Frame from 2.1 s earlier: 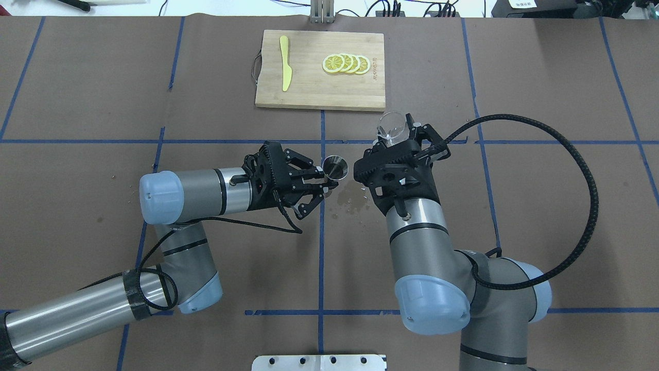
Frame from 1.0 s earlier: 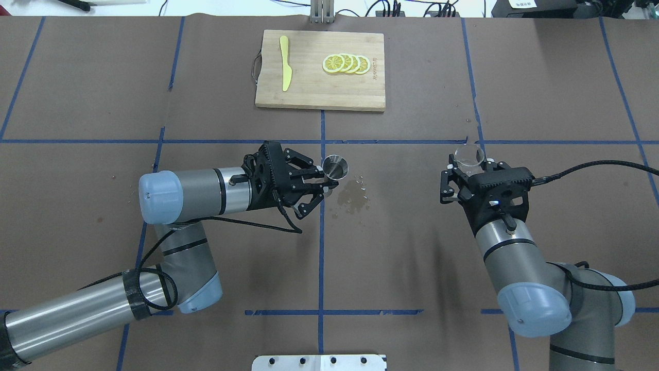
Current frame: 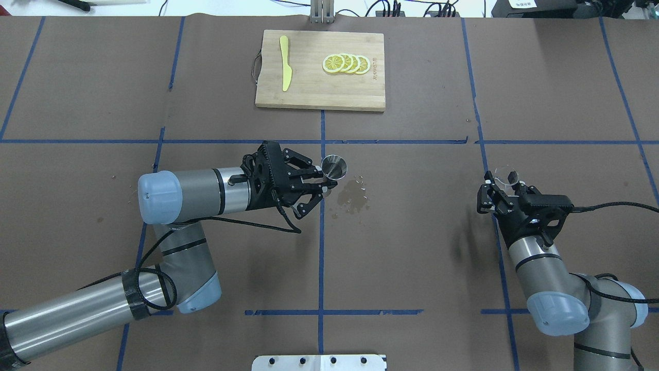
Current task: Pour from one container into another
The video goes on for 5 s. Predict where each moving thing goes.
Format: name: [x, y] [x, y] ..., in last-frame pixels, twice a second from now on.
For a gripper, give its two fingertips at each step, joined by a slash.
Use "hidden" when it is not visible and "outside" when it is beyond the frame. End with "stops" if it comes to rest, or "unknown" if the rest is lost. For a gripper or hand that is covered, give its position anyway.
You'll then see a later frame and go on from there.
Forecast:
clear glass measuring cup: [500, 185] [502, 195] [502, 201] [502, 205] stops
robot's right gripper: [488, 174]/[509, 174] [488, 186]/[509, 187] [489, 194]/[510, 194] [489, 197]/[510, 197] [487, 198]/[508, 198] [485, 199]/[506, 198] [476, 203]/[514, 202] [476, 202]/[515, 201] [482, 197]/[521, 196] [476, 188]/[517, 186] [478, 168]/[518, 165]

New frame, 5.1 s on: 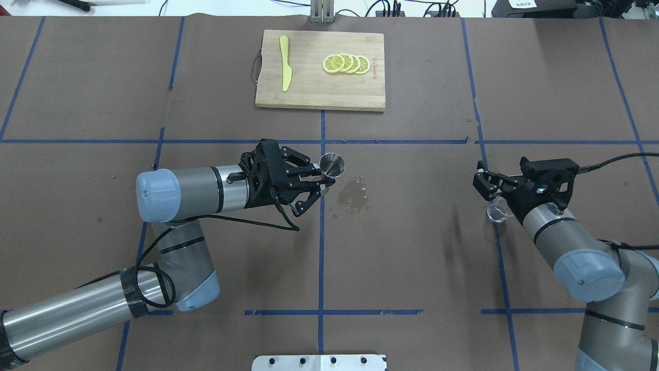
steel jigger: [331, 168] [330, 167] [328, 163] [315, 158] [262, 153] [188, 159] [129, 170] [101, 176] [95, 197] [91, 205] [89, 207]
robot's left gripper: [333, 172]/[336, 181] [334, 171]/[337, 180] [332, 167]/[335, 176] [320, 159]/[323, 168] [276, 151]/[279, 161] [197, 159]/[200, 168] [137, 178]/[141, 187] [108, 167]/[113, 174] [108, 193]/[115, 198] [100, 205]/[107, 208] [99, 204]/[107, 206]
robot's right gripper: [481, 163]/[520, 159] [509, 143]/[547, 136] [579, 124]/[617, 113] [648, 129]/outside outside outside outside outside outside stops

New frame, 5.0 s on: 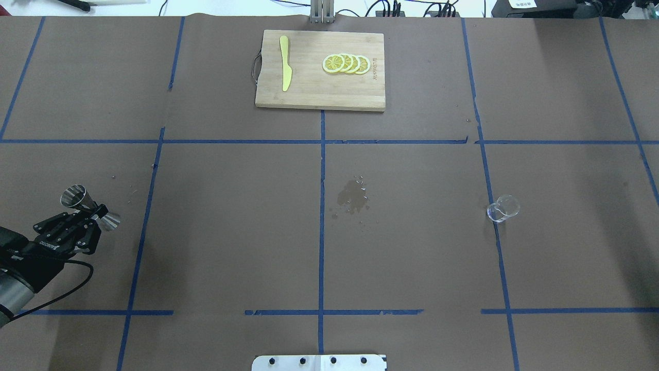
steel jigger: [89, 207] [97, 204] [98, 203] [105, 203] [110, 203] [111, 205] [113, 206] [117, 208] [121, 209] stops
robot's left gripper: [99, 204]/[107, 206] [105, 200]/[112, 203] [106, 199]/[114, 201] [110, 198]/[118, 200] [117, 199]/[125, 201] [117, 200]/[126, 202] [118, 202]/[126, 204] [126, 205]/[134, 207] [127, 205]/[136, 207] [114, 205]/[144, 213] [109, 201]/[145, 211]

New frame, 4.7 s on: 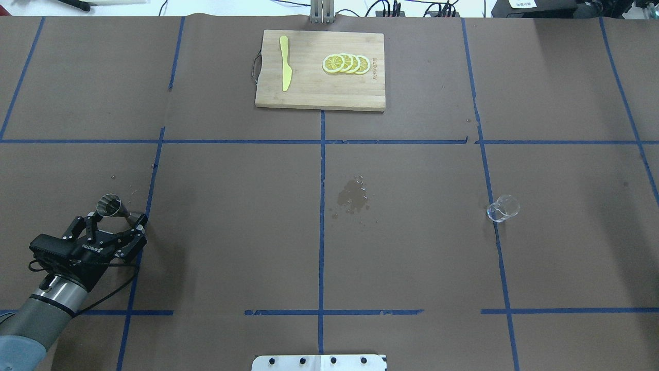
robot's left gripper: [110, 205]/[146, 215] [103, 198]/[139, 208] [90, 191]/[128, 203] [93, 181]/[129, 200] [71, 140]/[105, 170] outside/[33, 129] outside outside outside outside outside

